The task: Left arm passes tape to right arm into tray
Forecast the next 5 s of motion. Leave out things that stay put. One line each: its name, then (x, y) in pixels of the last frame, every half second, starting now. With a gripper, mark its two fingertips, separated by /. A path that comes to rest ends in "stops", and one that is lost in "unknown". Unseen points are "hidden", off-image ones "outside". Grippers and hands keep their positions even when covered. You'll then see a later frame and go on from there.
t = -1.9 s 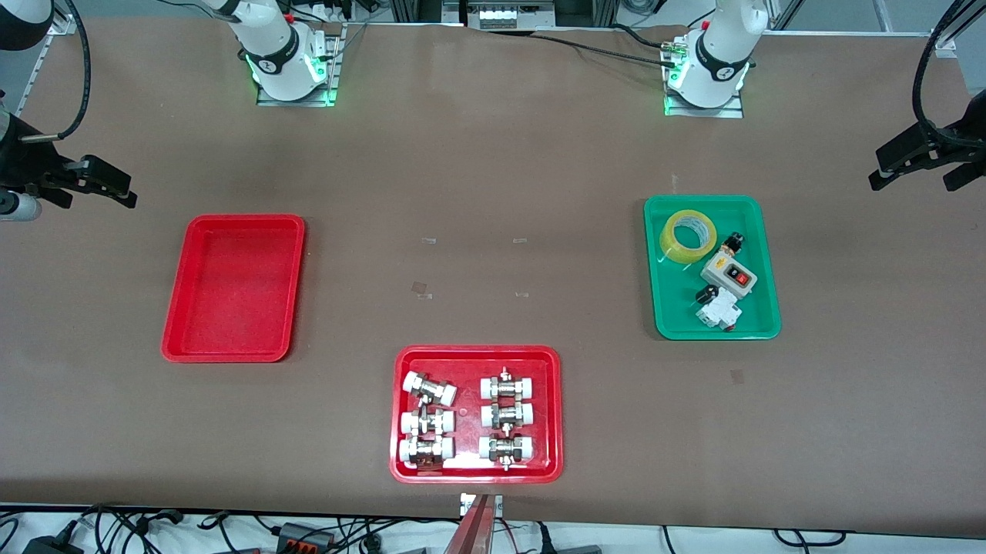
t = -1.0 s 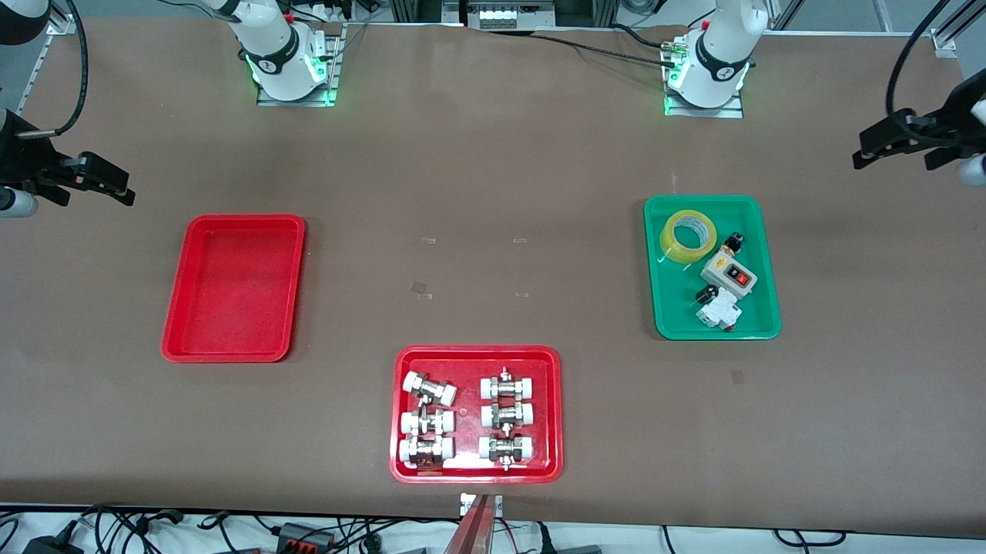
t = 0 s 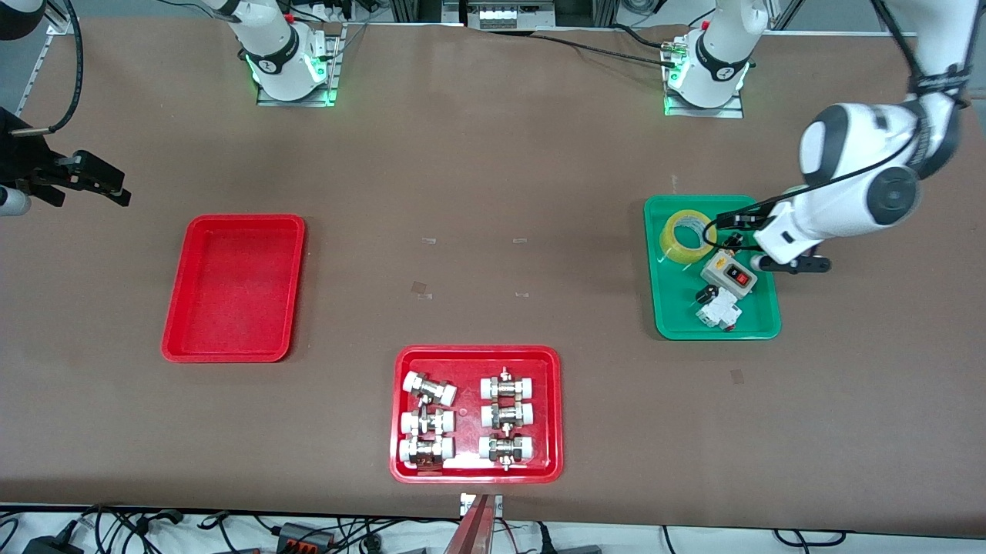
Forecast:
yellow tape roll: (689, 235) (689, 235) (689, 235) (689, 233) (666, 231) (581, 212) (468, 180) (432, 183) stops
robot's left gripper: (721, 225)/(763, 226) (700, 225)/(738, 225) (699, 230)/(719, 229) (700, 230)/(709, 230) (702, 234)/(712, 235) (598, 209)/(608, 209) (489, 178)/(500, 177) (446, 179)/(457, 179) stops
robot's right gripper: (64, 201)/(125, 201) (64, 201)/(125, 201) (64, 202)/(125, 201) (64, 202)/(125, 202) (65, 202)/(125, 202) (68, 202)/(129, 202) (93, 200)/(150, 199) (185, 222)/(238, 212) (239, 221)/(283, 202) (314, 210)/(338, 183) (373, 211)/(401, 180)

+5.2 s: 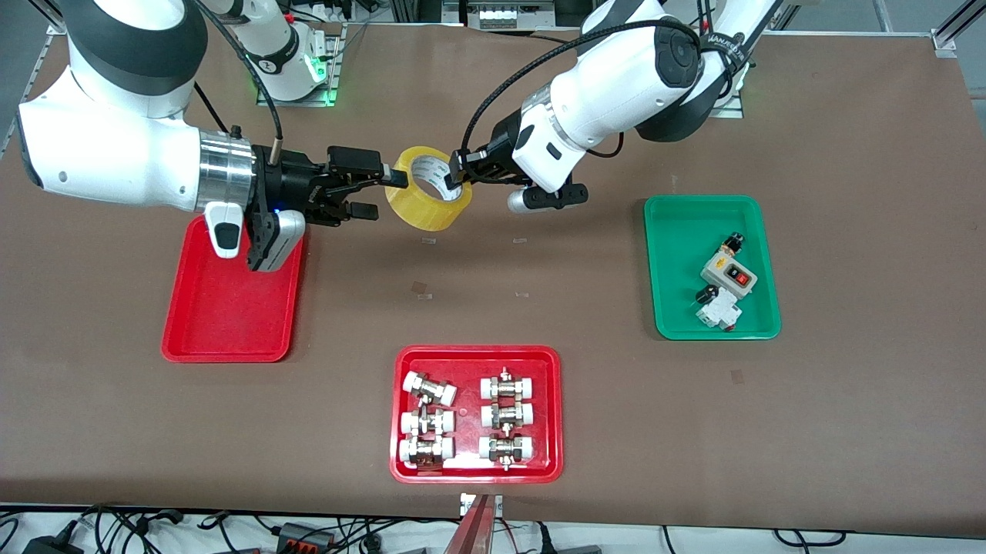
yellow tape roll: (428, 188) (427, 187) (425, 186) (424, 185) (397, 217) (319, 263) (262, 280) (239, 279) stops
robot's left gripper: (447, 184)/(458, 183) (447, 184)/(458, 183) (442, 179)/(453, 179) (441, 180)/(454, 180) (485, 214)/(523, 207) (629, 245)/(674, 228) (743, 233)/(797, 225) (859, 206)/(925, 204) (892, 186)/(963, 185) stops
robot's right gripper: (378, 212)/(406, 182) (393, 213)/(422, 184) (406, 209)/(424, 191) (406, 209)/(423, 193) (392, 227)/(409, 213) (295, 291)/(309, 288) (227, 294)/(234, 293) (223, 292)/(227, 291) (227, 293)/(230, 291) (223, 293)/(228, 291) (217, 300)/(235, 292)

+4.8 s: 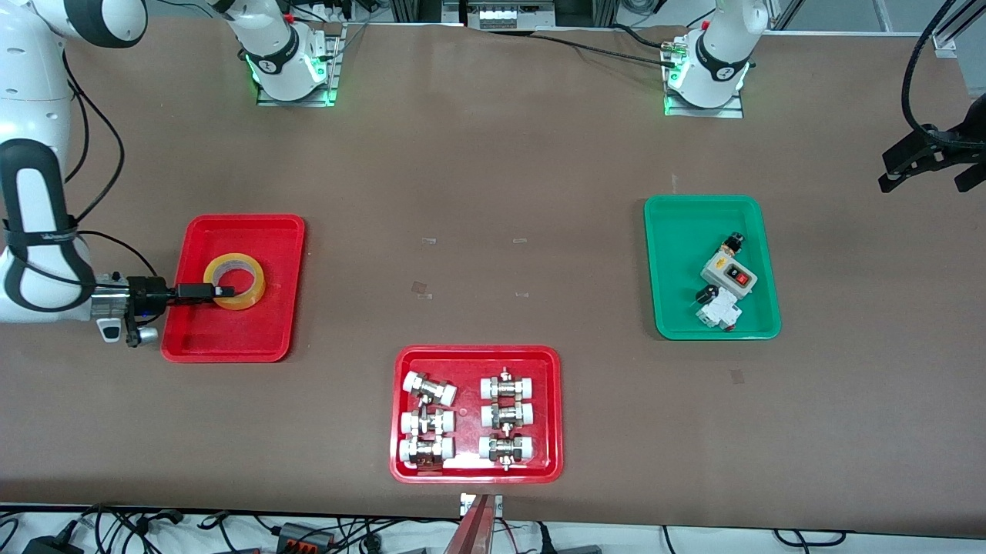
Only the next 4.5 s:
robot's right gripper: (221, 297)/(233, 291) (199, 311)/(225, 297) (165, 316)/(203, 302) (148, 288)/(197, 289) (69, 269)/(128, 272) (45, 270)/(109, 274) (35, 246)/(99, 250) (35, 245)/(99, 250) (33, 243)/(97, 248) (66, 213)/(125, 217)

